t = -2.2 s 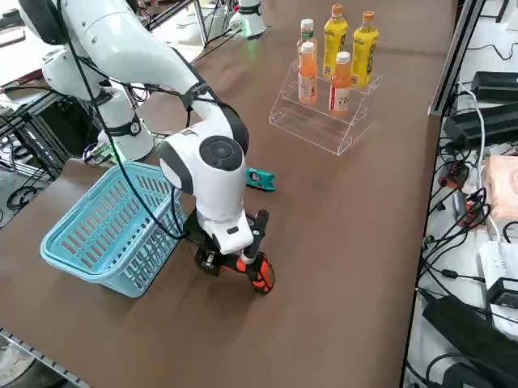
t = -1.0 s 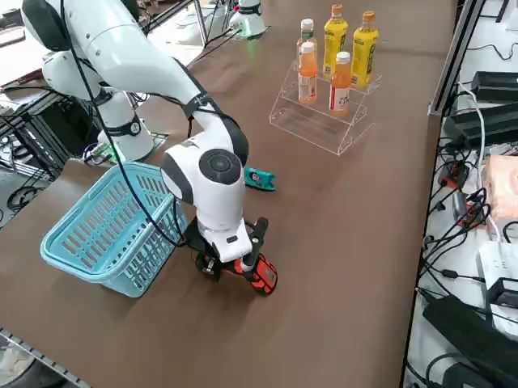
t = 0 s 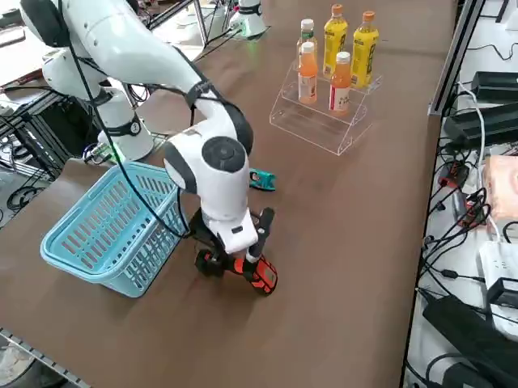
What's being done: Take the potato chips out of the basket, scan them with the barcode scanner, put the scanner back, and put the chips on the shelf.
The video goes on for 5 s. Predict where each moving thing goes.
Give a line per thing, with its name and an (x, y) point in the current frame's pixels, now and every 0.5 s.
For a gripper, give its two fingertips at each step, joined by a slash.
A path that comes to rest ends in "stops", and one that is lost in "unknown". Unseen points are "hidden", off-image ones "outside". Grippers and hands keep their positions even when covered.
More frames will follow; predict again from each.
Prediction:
gripper: (218, 275)/(231, 245) (237, 212)/(252, 187) (260, 162)/(277, 146) (267, 159)/(284, 147) (258, 172)/(276, 160) (254, 176)/(272, 165) (249, 179)/(267, 167) (244, 183)/(263, 172) (243, 184)/(261, 173) (242, 184)/(259, 175) (243, 185)/(257, 176)

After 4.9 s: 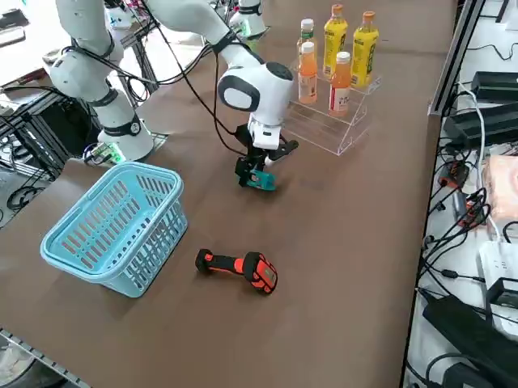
teal potato chips pack: (257, 179) (258, 178) (259, 178) (260, 178) (269, 156) (276, 142) (283, 129) (290, 117) (292, 114) stops
gripper: (242, 185)/(257, 176) (244, 185)/(255, 178) (245, 184)/(254, 179) (248, 182)/(257, 177) (256, 166)/(265, 160) (268, 140)/(277, 133) (275, 126)/(283, 120) (282, 120)/(291, 114) (283, 120)/(292, 115) (285, 120)/(294, 115) (288, 121)/(297, 116)

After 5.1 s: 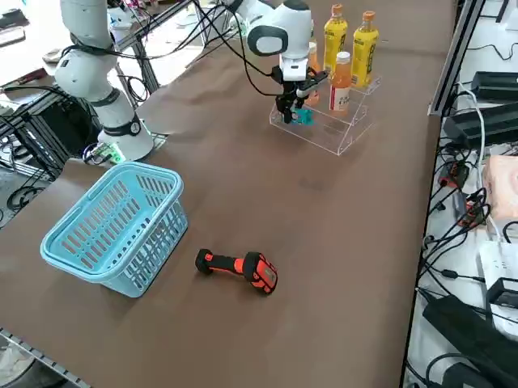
teal potato chips pack: (297, 116) (301, 114) (304, 113) (305, 114) (304, 116) (302, 119) (303, 121) stops
gripper: (289, 122)/(298, 116) (292, 125)/(301, 118) (297, 119)/(305, 111) (295, 120)/(303, 112) (293, 124)/(301, 116) (293, 126)/(301, 118) (293, 126)/(301, 118) (290, 127)/(304, 114) (289, 131)/(304, 115) (279, 144)/(293, 125) (269, 142)/(282, 120)

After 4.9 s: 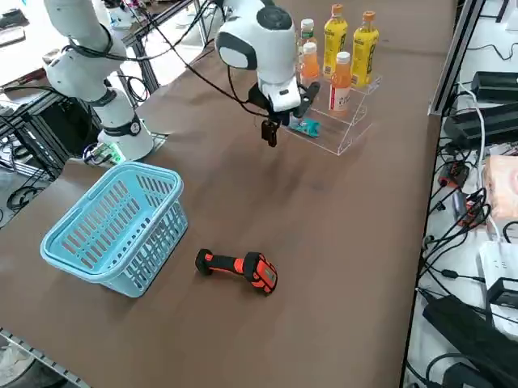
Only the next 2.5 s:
gripper: (272, 145)/(285, 124) (257, 120)/(271, 98) (245, 87)/(261, 65) (246, 61)/(262, 41) (256, 50)/(270, 32) (253, 53)/(268, 34)

